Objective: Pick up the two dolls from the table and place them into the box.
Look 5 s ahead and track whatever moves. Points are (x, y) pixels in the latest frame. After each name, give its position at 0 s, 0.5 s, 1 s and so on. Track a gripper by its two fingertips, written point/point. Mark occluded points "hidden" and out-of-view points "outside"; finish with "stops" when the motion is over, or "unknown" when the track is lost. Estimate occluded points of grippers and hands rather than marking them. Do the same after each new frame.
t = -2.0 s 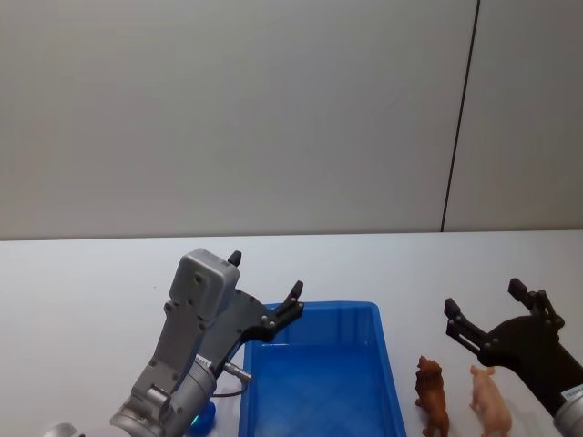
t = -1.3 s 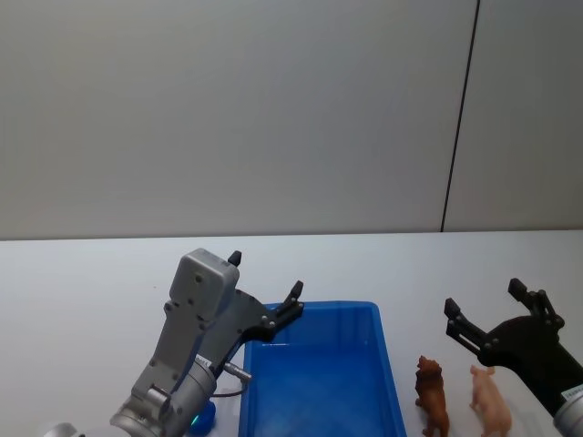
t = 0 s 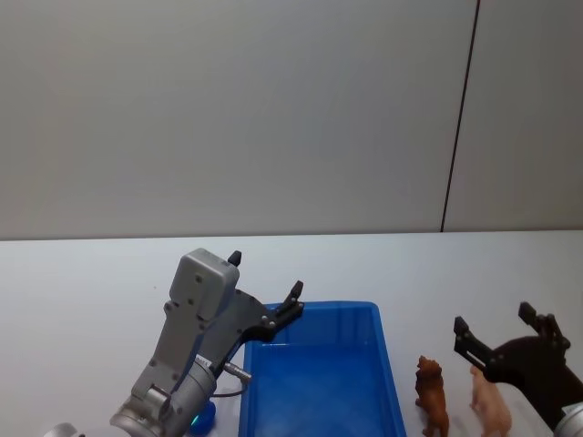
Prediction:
pink toy pig: (491, 403) (491, 403) (491, 403) (491, 402) (490, 386) (470, 341) (411, 328) (331, 384) (291, 407) (289, 405) (287, 404)
robot's right gripper: (458, 322)/(519, 307) (462, 353)/(522, 342) (458, 384)/(517, 374) (469, 407)/(508, 401) (479, 397)/(501, 393) (460, 347)/(482, 342) (398, 324)/(418, 317) (331, 327)/(363, 314) (333, 327)/(384, 308) (388, 333)/(443, 317) (414, 363)/(470, 349)

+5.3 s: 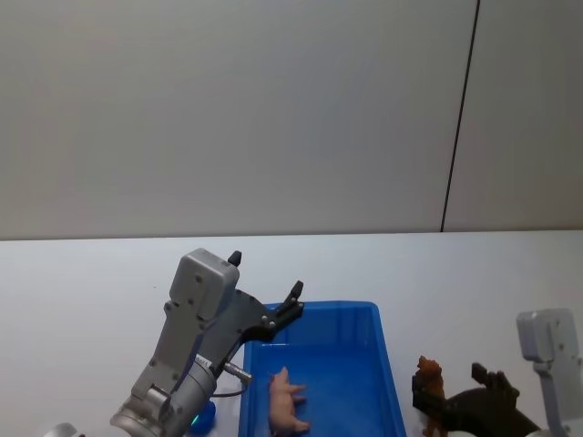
pink toy pig: (285, 403) (285, 403) (285, 403) (285, 403) (285, 403) (284, 405) (281, 409) (279, 413) stops
brown toy lion: (432, 397) (431, 396) (431, 395) (431, 376) (432, 343) (390, 328) (348, 346) (306, 364) stops
robot's left gripper: (237, 256)/(295, 285) (237, 256)/(295, 285) (237, 256)/(295, 285) (237, 256)/(295, 285) (237, 256)/(295, 285) (237, 256)/(295, 285) (237, 256)/(295, 285) (237, 256)/(295, 285) (237, 256)/(295, 285) (225, 262)/(283, 290) (187, 286)/(245, 312)
robot's right gripper: (415, 383)/(471, 370) (410, 405)/(465, 392) (411, 405)/(446, 397) (425, 397)/(444, 392) (422, 350)/(441, 345) (374, 310)/(393, 304) (330, 304)/(365, 291) (352, 305)/(405, 289) (405, 304)/(463, 292) (425, 304)/(484, 294) (431, 305)/(491, 295)

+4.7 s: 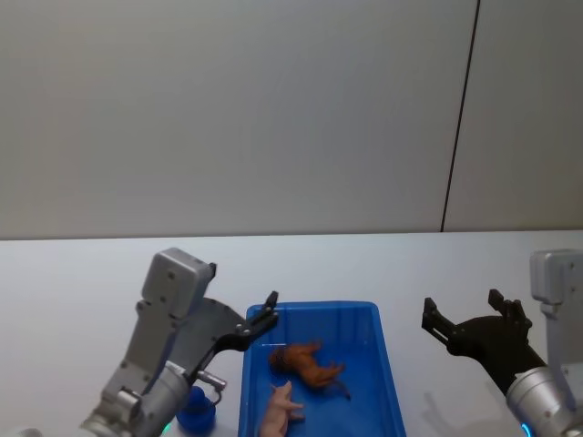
blue round toy: (197, 412) (197, 412) (197, 412) (197, 411) (198, 411) (199, 409) (197, 379) (216, 337) (249, 348) (282, 391) (309, 426)
robot's left gripper: (211, 269)/(269, 296) (175, 300)/(233, 325) (166, 332)/(221, 358) (166, 360)/(218, 387) (182, 386)/(219, 406) (191, 394)/(208, 404) (188, 364)/(201, 371) (208, 318)/(217, 324) (259, 294)/(274, 307) (303, 282)/(339, 318) (317, 278)/(362, 325)

